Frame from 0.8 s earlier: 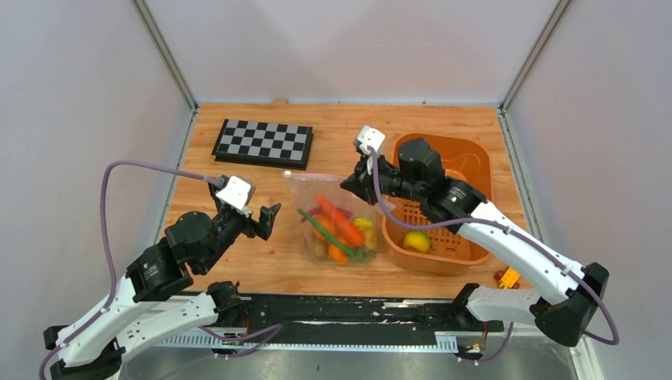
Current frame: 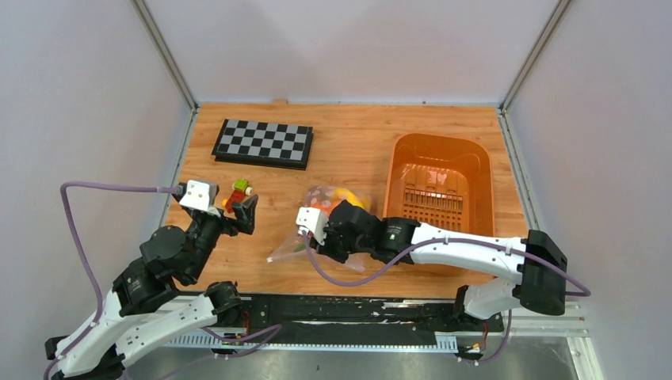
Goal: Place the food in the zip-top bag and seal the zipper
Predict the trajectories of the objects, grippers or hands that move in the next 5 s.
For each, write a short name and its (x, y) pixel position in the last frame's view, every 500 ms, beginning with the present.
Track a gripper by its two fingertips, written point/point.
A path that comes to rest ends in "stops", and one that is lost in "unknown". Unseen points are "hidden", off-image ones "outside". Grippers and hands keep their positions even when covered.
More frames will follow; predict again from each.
clear zip-top bag with toy food: (326, 230) (327, 242) (329, 252) stops
orange plastic basket: (439, 197) (439, 197) (439, 197) (441, 190) (443, 176) stops
yellow-green toy citrus fruit: hidden hidden (417, 241) (420, 222) (422, 215) (423, 209) stops
robot's left gripper: (221, 186)/(257, 194) (226, 186)/(262, 196) (258, 190)/(290, 205) (268, 193)/(298, 208) (275, 199)/(305, 212) (284, 243)/(309, 254) (297, 255)/(320, 264) (293, 235)/(318, 242) (259, 192)/(290, 196) (221, 176)/(254, 170) (210, 190)/(243, 182)
robot's right gripper: (318, 251)/(319, 247) (318, 261)/(325, 246) (371, 299)/(385, 285) (398, 260)/(426, 255) (409, 220)/(440, 225) (353, 266)/(380, 255) (346, 248)/(375, 238) (340, 237)/(368, 221) (363, 184)/(397, 173) (414, 168)/(449, 166) (409, 193)/(441, 187)

